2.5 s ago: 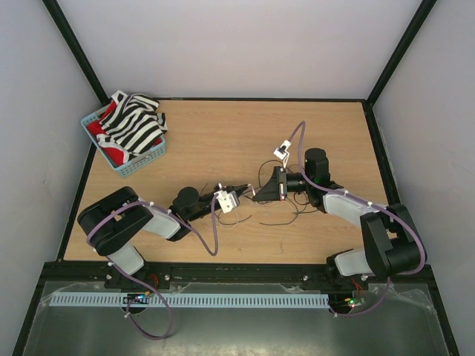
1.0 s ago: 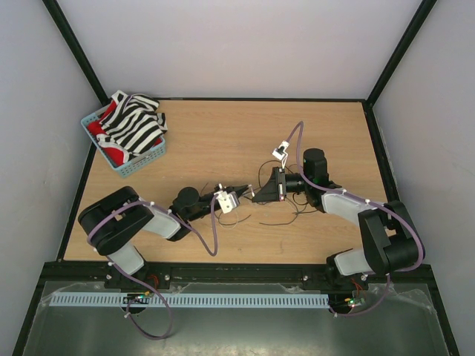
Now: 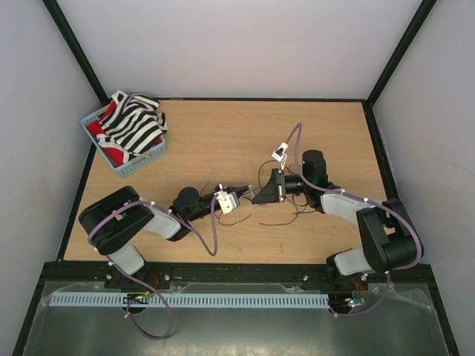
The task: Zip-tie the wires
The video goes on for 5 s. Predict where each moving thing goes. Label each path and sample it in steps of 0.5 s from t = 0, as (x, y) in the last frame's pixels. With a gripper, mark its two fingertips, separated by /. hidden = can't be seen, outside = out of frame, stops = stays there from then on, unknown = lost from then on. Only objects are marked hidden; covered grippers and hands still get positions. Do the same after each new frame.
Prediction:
robot's right gripper: (251, 201)/(251, 201) (251, 201)/(251, 201) (251, 198)/(251, 198) (250, 199)/(250, 199) (252, 197)/(252, 197) (252, 197)/(252, 197) (252, 195)/(252, 195) (252, 193)/(252, 193) (251, 190)/(251, 190) (250, 189)/(250, 189) (252, 194)/(252, 194)

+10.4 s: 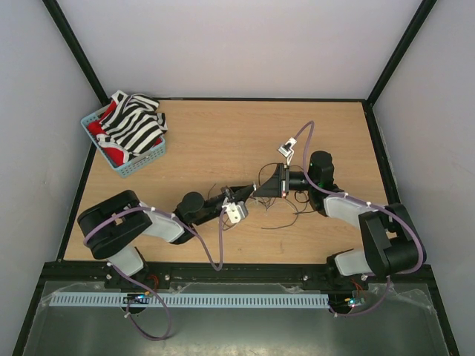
white zip tie: (255, 193) (255, 193) (254, 193) (254, 194) (254, 194) (254, 195) (255, 195) (254, 195) (254, 196) (250, 187) (247, 178)
robot's right gripper: (253, 193)/(253, 193) (252, 192)/(252, 192) (251, 189)/(251, 189) (251, 190)/(251, 190) (254, 191)/(257, 191) (255, 181)/(259, 179) (250, 185)/(255, 183) (249, 185)/(251, 185) (248, 185)/(248, 185) (242, 167)/(242, 167) (236, 155)/(236, 155)

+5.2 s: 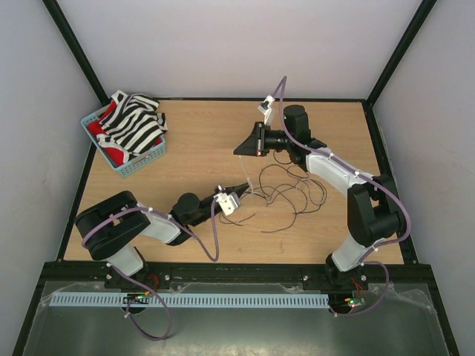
robot's left gripper: (249, 185)/(250, 185) (250, 188)/(250, 188) (239, 172)/(248, 186) (248, 158)/(255, 168) (250, 160)/(257, 171) (256, 173)/(262, 184) (256, 170)/(260, 179) (256, 175)/(257, 175) stops
robot's right gripper: (235, 151)/(235, 151) (239, 142)/(239, 142) (245, 153)/(245, 153) (245, 159)/(245, 159) (245, 160)/(245, 160) (244, 155)/(244, 155) (244, 154)/(244, 154) (243, 155)/(246, 154) (246, 176)/(249, 173) stops

